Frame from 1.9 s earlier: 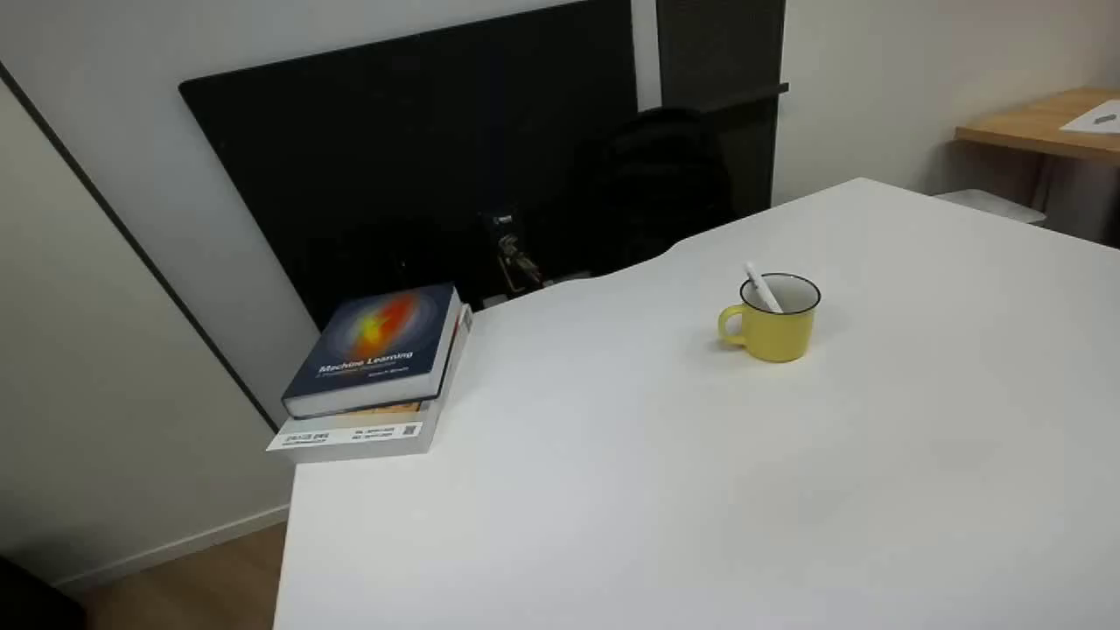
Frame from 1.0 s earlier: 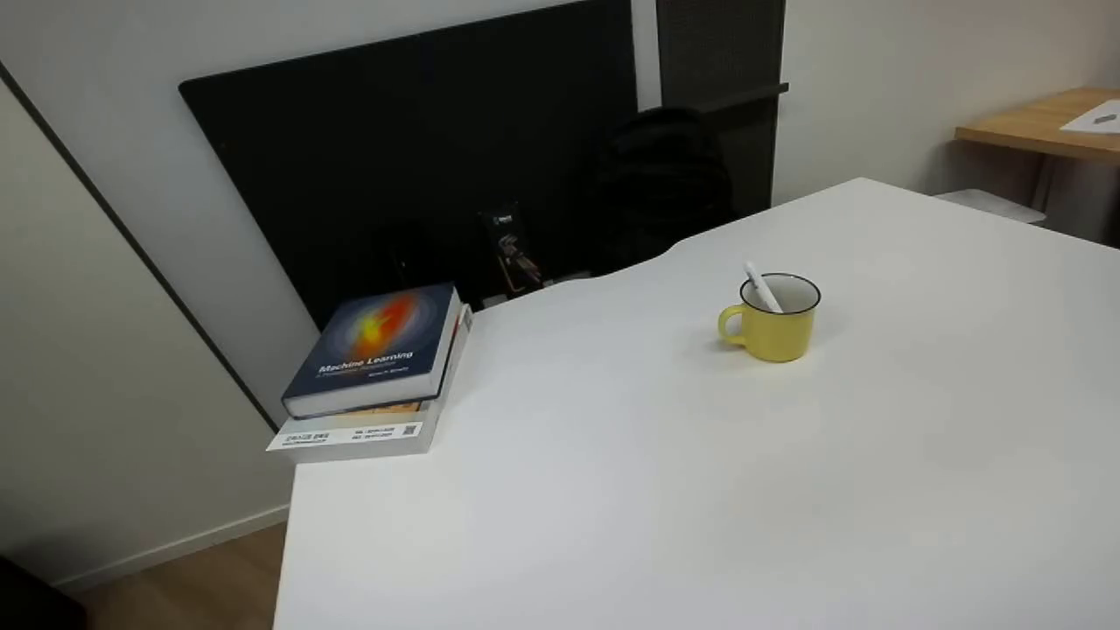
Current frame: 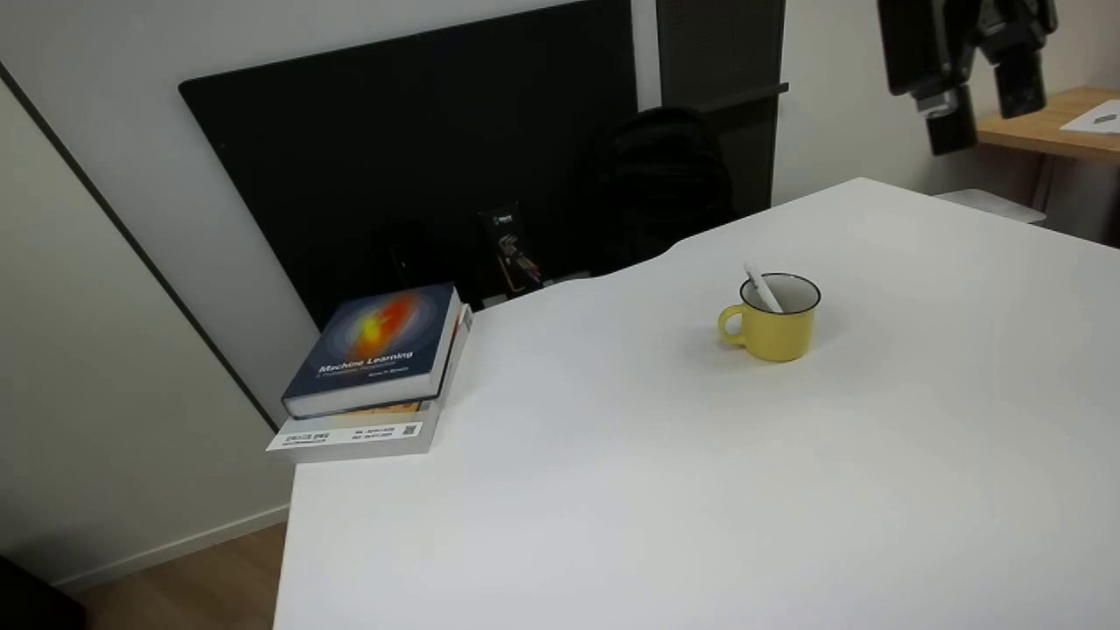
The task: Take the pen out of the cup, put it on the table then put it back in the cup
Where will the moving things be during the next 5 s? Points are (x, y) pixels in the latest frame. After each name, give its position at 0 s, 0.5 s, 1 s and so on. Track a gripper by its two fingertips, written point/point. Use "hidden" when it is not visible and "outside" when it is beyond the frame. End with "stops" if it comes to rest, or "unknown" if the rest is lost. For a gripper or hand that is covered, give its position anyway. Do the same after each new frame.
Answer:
gripper: (1017, 113)/(954, 148) (929, 133)/(870, 161) (906, 154)/(850, 180) (900, 155)/(843, 180) (845, 168)/(791, 194) (766, 197)/(710, 218) (756, 205)/(699, 221) (768, 194)/(707, 211) (772, 196)/(711, 212) (769, 185)/(708, 204) (756, 190)/(695, 206)

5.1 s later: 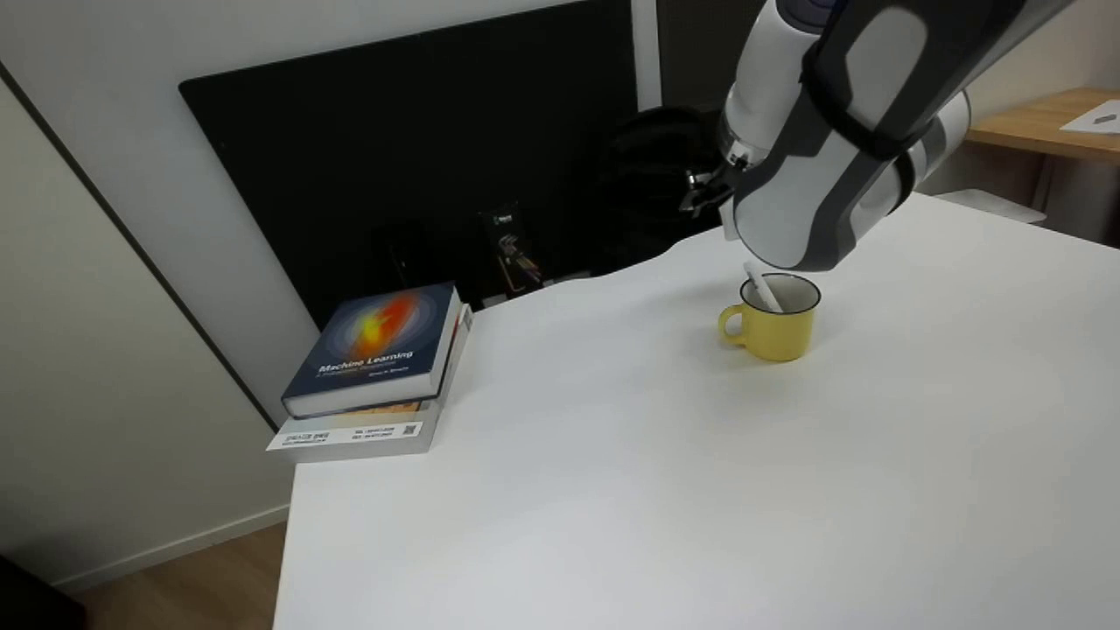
gripper: (755, 194)/(695, 210) (750, 221)/(690, 235) (741, 242)/(682, 256) (748, 249)/(687, 262) (754, 252)/(693, 265) (755, 258)/(694, 272) (741, 268)/(700, 278) (726, 273)/(717, 275) (733, 269)/(716, 274) (736, 273)/(689, 290) (745, 271)/(690, 300)

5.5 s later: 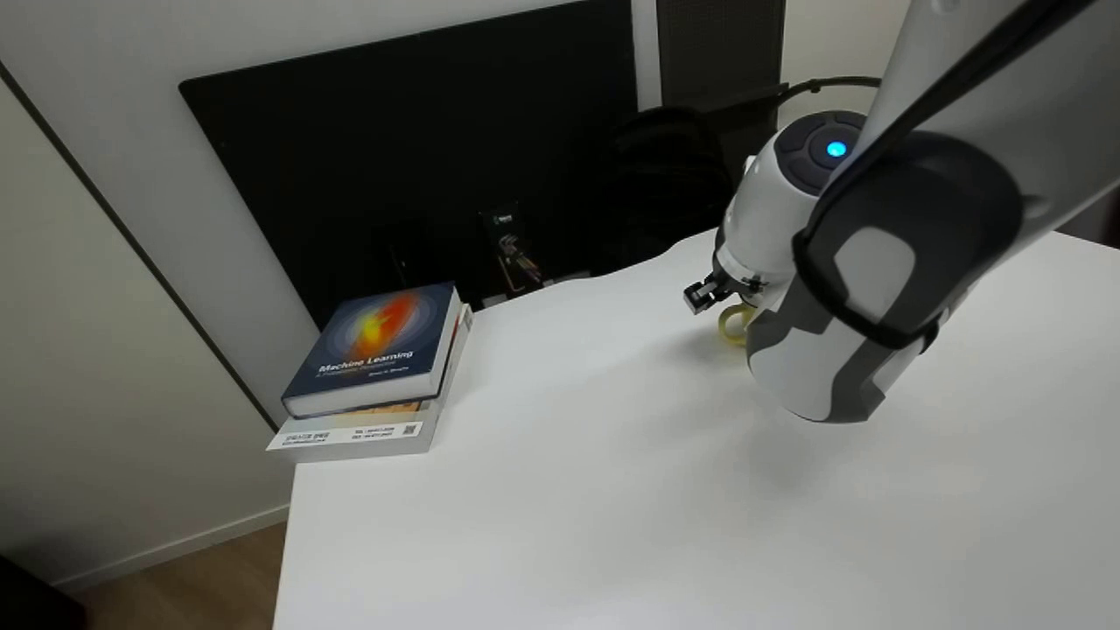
white pen with blue cap: hidden hidden hidden hidden hidden (709, 324) (753, 365) (808, 419) (826, 436) stops
gripper: (741, 279)/(702, 303) (730, 281)/(718, 289) (731, 277)/(723, 282) (725, 214)/(721, 215) (719, 184)/(715, 185) (677, 247)/(673, 248) (717, 341)/(713, 342) (779, 390)/(773, 392) (806, 384)/(768, 401) (807, 341)/(747, 366) (827, 340)/(763, 364)

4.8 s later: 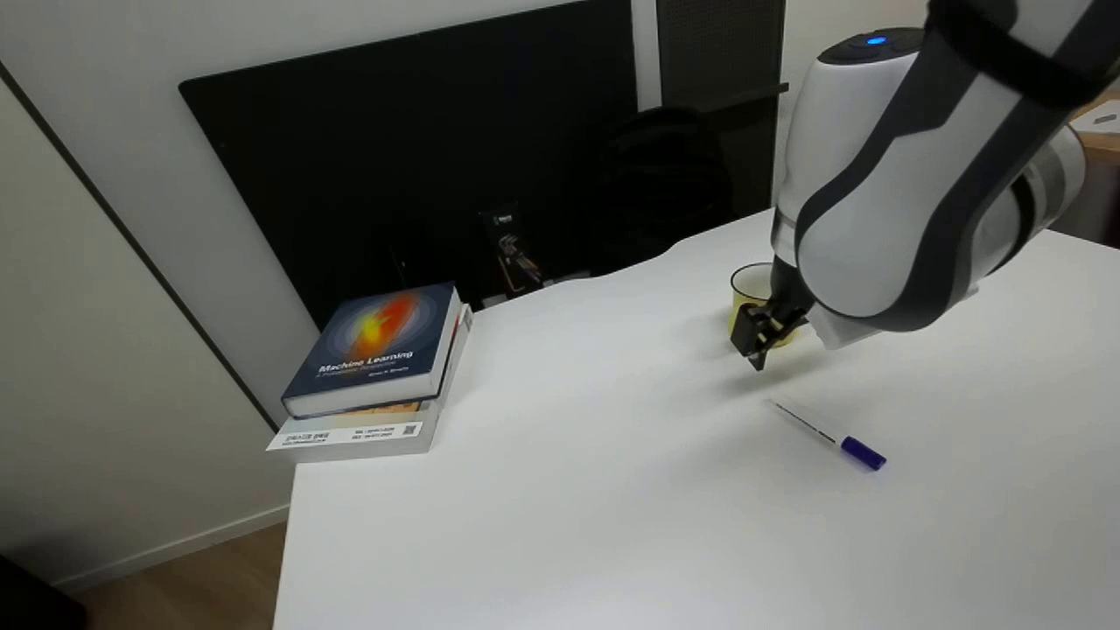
white pen with blue cap: (826, 432) (826, 432) (826, 432) (826, 432) (826, 432) (836, 428) (844, 419) (834, 371) (824, 323) (814, 288) (797, 262)
gripper: (820, 338)/(757, 362) (832, 344)/(767, 368) (835, 363)/(769, 387) (834, 378)/(769, 401) (840, 389)/(778, 412) (822, 398)/(792, 410) (820, 392)/(808, 396) (807, 331)/(795, 335) (808, 289)/(796, 293) (794, 266)/(783, 271) (779, 243)/(768, 248)

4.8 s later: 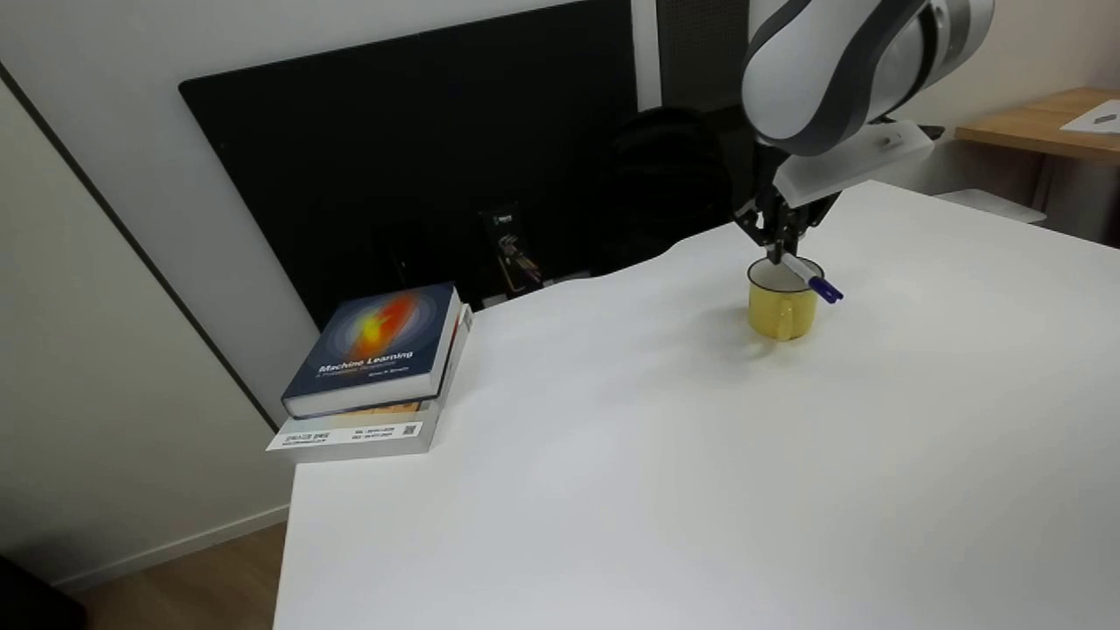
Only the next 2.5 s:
white pen with blue cap: (807, 275) (782, 242) hidden hidden hidden hidden
yellow mug: (784, 299) (784, 299) (791, 310) (799, 321) stops
gripper: (786, 254)/(775, 259) (761, 215)/(750, 220) (770, 218)/(759, 223) (787, 250)/(775, 254) (798, 250)/(778, 257) (816, 254)/(763, 274)

